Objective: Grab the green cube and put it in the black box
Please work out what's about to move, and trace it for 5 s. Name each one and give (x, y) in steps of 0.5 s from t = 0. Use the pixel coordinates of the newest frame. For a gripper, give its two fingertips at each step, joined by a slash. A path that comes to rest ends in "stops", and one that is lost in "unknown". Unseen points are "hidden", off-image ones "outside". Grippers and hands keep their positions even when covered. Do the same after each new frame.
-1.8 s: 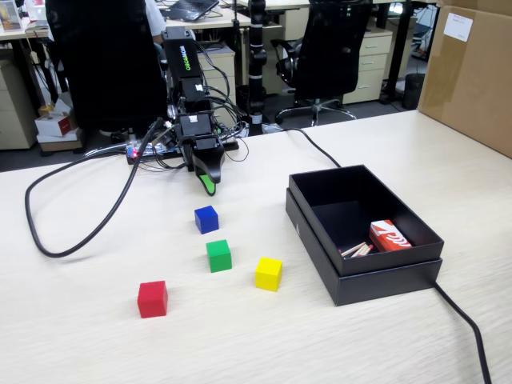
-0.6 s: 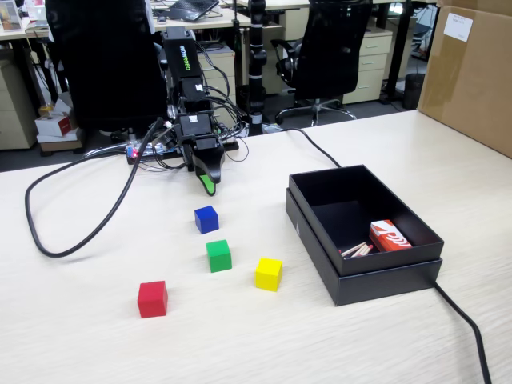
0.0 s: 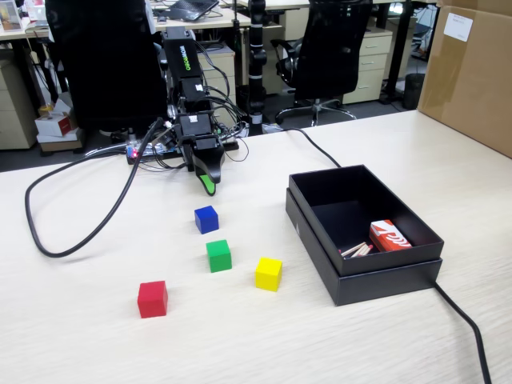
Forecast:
black robot gripper: (212, 194)/(217, 182) (212, 194)/(217, 182) (212, 194)/(217, 182) (212, 194)/(217, 182) (212, 194)/(217, 182) (212, 194)/(217, 182) (212, 194)/(217, 182) (212, 194)/(217, 182) (212, 194)/(217, 182) (213, 176)/(219, 172) (212, 195)/(216, 198)

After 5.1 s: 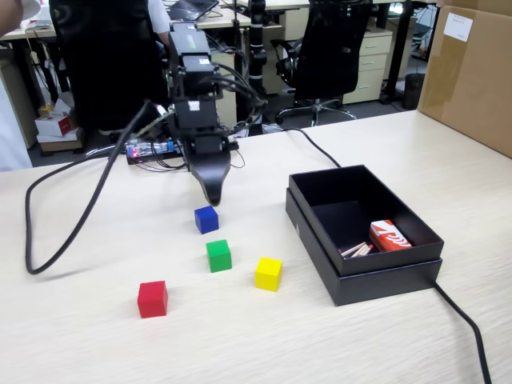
green cube: (218, 256) (218, 256) (219, 256) (236, 232) (308, 158) (338, 209) (337, 214) stops
black robot gripper: (211, 201)/(215, 205) (211, 232)/(215, 251) (215, 248)/(218, 272) (231, 233)/(235, 246) (299, 169)/(315, 168) (329, 212)/(350, 216) (314, 211)/(339, 213) (257, 188)/(271, 187) (216, 180)/(221, 179) (206, 192)/(208, 189) (205, 195)/(207, 186)

